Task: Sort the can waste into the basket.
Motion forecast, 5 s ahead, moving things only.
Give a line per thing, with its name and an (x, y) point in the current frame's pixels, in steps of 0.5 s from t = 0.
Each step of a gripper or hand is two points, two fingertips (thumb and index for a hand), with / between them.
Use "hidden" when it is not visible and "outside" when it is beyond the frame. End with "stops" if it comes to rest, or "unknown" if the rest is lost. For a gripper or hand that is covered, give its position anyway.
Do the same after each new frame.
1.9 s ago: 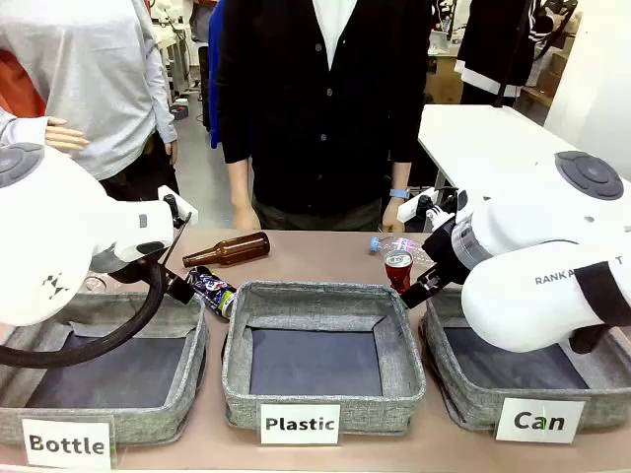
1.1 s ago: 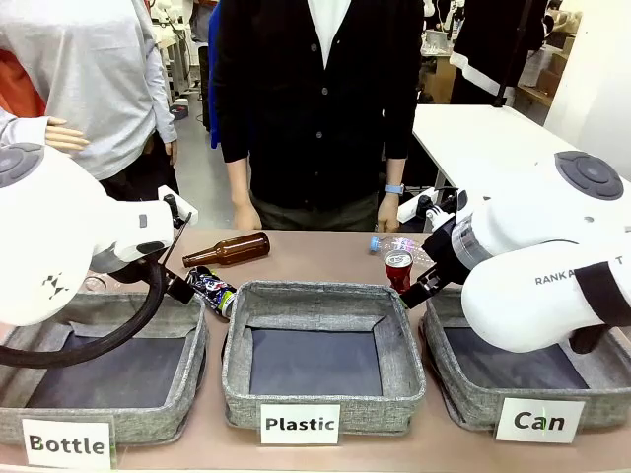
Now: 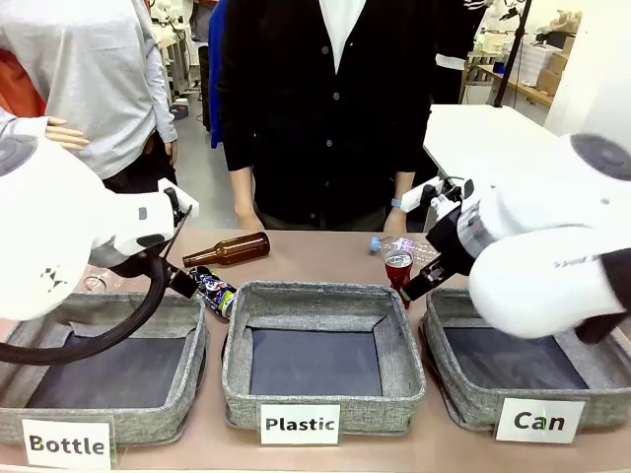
small clear plastic bottle with blue cap: (408, 251) (408, 251) (408, 251) (408, 251) (408, 251) (402, 246) (375, 232) (328, 248) (292, 322) (284, 365) (317, 360)
hand on the left: (262, 236)/(252, 248) (262, 236)/(252, 248) (261, 236)/(251, 248) (261, 236)/(251, 248) (260, 236)/(250, 247) (260, 235)/(250, 247) (259, 234)/(249, 246) (259, 232)/(250, 244) (260, 229)/(252, 240) (267, 227)/(259, 239) (280, 229)/(272, 241)
hand on the right: (380, 236)/(389, 247) (376, 236)/(385, 247) (375, 236)/(385, 246) (365, 226)/(372, 234) (372, 218)/(387, 235) (382, 222)/(403, 244) (374, 228)/(375, 242) (362, 235)/(334, 246) (364, 252)/(344, 276) (374, 257)/(364, 286) (399, 245)/(398, 263)
robot's left gripper: (193, 294)/(157, 273) (151, 223)/(115, 215) outside outside outside outside (99, 240)/(62, 250) (158, 259)/(115, 258) (173, 253)/(134, 251) (78, 249)/(51, 254) (157, 259)/(125, 254)
robot's right gripper: (439, 269)/(405, 294) (506, 232)/(474, 243) (627, 239)/(612, 222) outside outside outside stops

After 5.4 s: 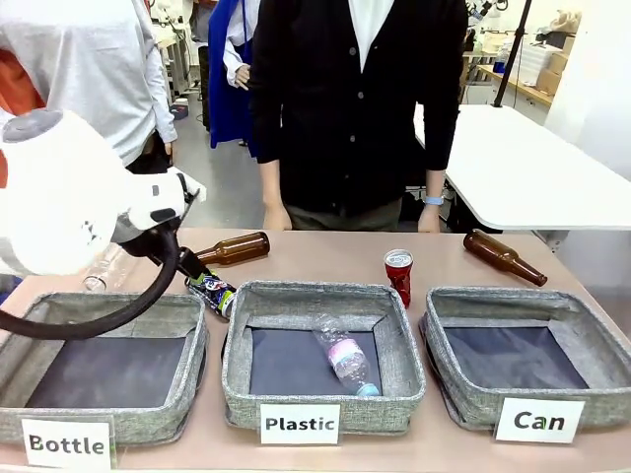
small clear plastic bottle with blue cap: (344, 356) (319, 362) (328, 360) (330, 359) stops
brown glass bottle: (503, 257) (503, 257) (503, 257) (503, 257) (503, 257) (503, 258) (491, 249) (429, 196) (383, 169) (326, 175) (255, 230)
hand on the left: (291, 231)/(282, 243) (265, 234)/(256, 245) (262, 234)/(253, 245) (268, 234)/(258, 245) (281, 234)/(272, 246) (289, 234)/(280, 247) (291, 234)/(282, 247) (289, 234)/(280, 246) (331, 168)/(329, 207) (330, 152)/(326, 202) (265, 211)/(245, 247)
hand on the right: (418, 235)/(426, 245) (371, 233)/(378, 243) (379, 234)/(387, 245) (380, 228)/(385, 237) (439, 241)/(452, 240) (503, 266)/(530, 260) (489, 261)/(518, 267) (408, 193)/(425, 218) (374, 159)/(370, 181) (359, 150)/(346, 169) (374, 180)/(369, 194)
robot's left gripper: (199, 279)/(165, 262) (201, 278)/(165, 261) (220, 283)/(194, 256) (232, 277)/(240, 240) (200, 283)/(231, 253) (208, 278)/(237, 249) (200, 295)/(229, 270) (206, 306)/(225, 293) (208, 304)/(224, 293) (209, 289)/(221, 279) (140, 251)/(149, 235)

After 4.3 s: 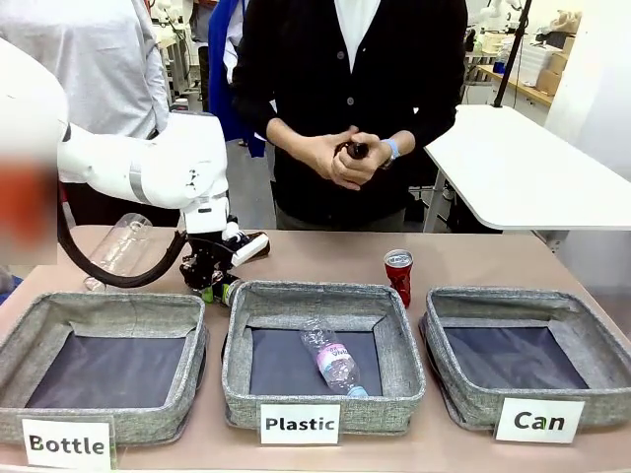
brown glass bottle: (355, 153) (283, 208) (212, 262) (140, 317) (131, 353) (117, 364) (84, 373) (76, 376) stops
black Pepsi can: (218, 286) hidden hidden hidden hidden hidden (61, 203) (184, 230) (338, 263) (401, 278) (457, 290)
hand on the left: (356, 129)/(359, 183) (291, 188)/(278, 229) (226, 246)/(197, 275) (162, 305)/(115, 320) (150, 327)/(103, 350) (203, 228)/(181, 241) (247, 231)/(235, 243) outside outside (229, 196)/(202, 208) (178, 232)/(138, 234)
hand on the right: (353, 138)/(337, 160) (368, 168)/(360, 184) (383, 198)/(383, 209) (398, 229)/(405, 234) (392, 229)/(399, 234) (378, 233)/(386, 241) (369, 233)/(377, 244) (368, 234)/(377, 244) (369, 234)/(378, 244) (372, 234)/(381, 244) outside
robot's left gripper: (210, 300)/(222, 291) (187, 266)/(197, 252) (12, 240)/(24, 222) outside outside outside (35, 227)/(40, 211) (252, 241)/(253, 229) (367, 278)/(366, 267) (413, 305)/(408, 293) (430, 304)/(425, 292)

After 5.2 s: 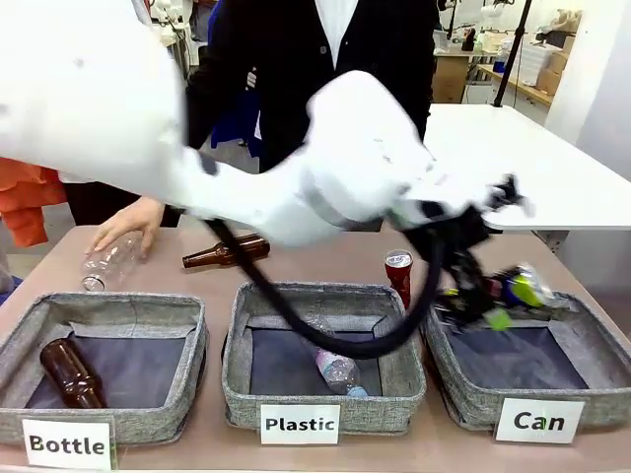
small clear plastic bottle with blue cap: (333, 359) (333, 359) (333, 359) (333, 359) (334, 359) (334, 360) (345, 362) (357, 366) (368, 369) stops
black Pepsi can: (493, 297) (560, 314) (547, 346) (540, 366) stops
large clear plastic bottle: (115, 254) hidden hidden hidden hidden (293, 339) (296, 344) (299, 351) (302, 356) stops
hand on the left: (144, 255)/(96, 251) outside outside outside outside (298, 330)/(248, 356) (291, 298)/(254, 320) (282, 257)/(261, 275) (269, 228)/(259, 241) (251, 234)/(241, 246) (249, 234)/(239, 245)
hand on the right: outside outside outside outside outside (397, 233)/(406, 242) (390, 233)/(399, 243) (380, 234)/(389, 244) (372, 234)/(381, 245) (366, 234)/(375, 245) (367, 234)/(375, 245)
robot's left gripper: (492, 320)/(486, 304) (567, 338)/(561, 321) (566, 326)/(552, 296) (569, 329)/(554, 294) (567, 320)/(546, 287) (536, 311)/(511, 277) (511, 334)/(488, 296) (512, 325)/(489, 289) (445, 276)/(421, 251) (285, 255)/(270, 255) (224, 285)/(215, 288)
robot's right gripper: outside outside outside outside outside outside outside outside outside (595, 254)/(603, 218) (514, 267)/(515, 224)

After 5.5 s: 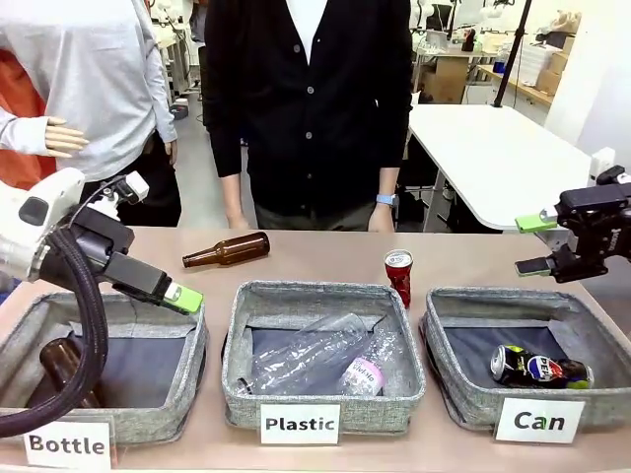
brown glass bottle: (229, 250) (229, 250) (229, 250) (236, 243) (248, 227) (243, 213) (222, 207) (181, 289) (148, 355) stops
hand on the left: (250, 233)/(241, 244) (288, 214)/(281, 226) (262, 247)/(233, 252) (253, 243)/(219, 254) (250, 215)/(248, 244) (230, 205)/(257, 231) (199, 205)/(235, 226) (179, 271)/(183, 295) (164, 320)/(142, 345) (196, 273)/(181, 291) (254, 212)/(246, 219)
hand on the right: (369, 234)/(378, 244) (373, 236)/(382, 247) (389, 238)/(398, 250) (406, 244)/(414, 255) (403, 247)/(411, 259) (388, 246)/(396, 258) (377, 243)/(385, 255) (372, 240)/(380, 252) (368, 238)/(376, 250) (365, 239)/(374, 251) (361, 240)/(370, 252)
robot's left gripper: (224, 285)/(215, 288) (224, 285)/(215, 288) (173, 261)/(165, 272) (104, 213)/(97, 236) (39, 235)/(36, 268) (65, 238)/(60, 268) (63, 237)/(59, 267) (31, 223)/(28, 254) outside outside outside
robot's right gripper: (516, 270)/(517, 227) (517, 284)/(517, 240) (519, 290)/(523, 243) (525, 290)/(532, 242) (532, 273)/(545, 222) (531, 276)/(544, 226) (531, 276)/(544, 226) (531, 276)/(544, 226) (521, 262)/(529, 227) (479, 237)/(468, 249) (479, 242)/(469, 256)

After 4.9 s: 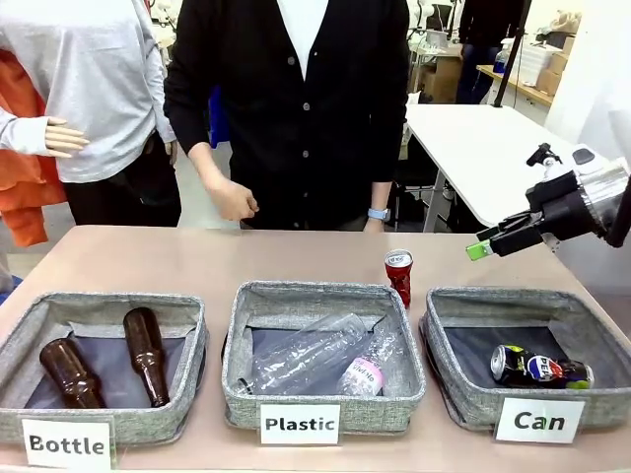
dented red can: (398, 278) (398, 278) (398, 278) (398, 278) (398, 278) (398, 278) (398, 278) (399, 270) (403, 261) (452, 256) (494, 264)
hand on the left: (257, 209)/(249, 216) (241, 223)/(233, 233) (231, 232)/(223, 243) (231, 232)/(223, 244) (235, 234)/(227, 245) (250, 234)/(242, 246) (265, 235)/(256, 246) (271, 232)/(263, 244) (274, 231)/(266, 242) (279, 231)/(271, 243) (284, 231)/(275, 243)
hand on the right: (362, 240)/(371, 252) (358, 238)/(366, 250) (356, 236)/(365, 248) (358, 236)/(367, 248) (362, 236)/(371, 248) (376, 237)/(385, 248) (390, 237)/(399, 249) (395, 237)/(404, 248) (398, 236)/(407, 246) stops
robot's left gripper: outside (61, 228)/(57, 249) (118, 237)/(109, 258) (106, 234)/(98, 254) stops
robot's right gripper: (478, 241)/(468, 255) (459, 254)/(463, 278) (429, 248)/(438, 273) (413, 252)/(425, 279) (401, 265)/(415, 291) (392, 270)/(406, 294) (384, 276)/(397, 299) (384, 281)/(394, 298) (385, 276)/(393, 292) (421, 239)/(427, 259) (506, 303)/(534, 333)

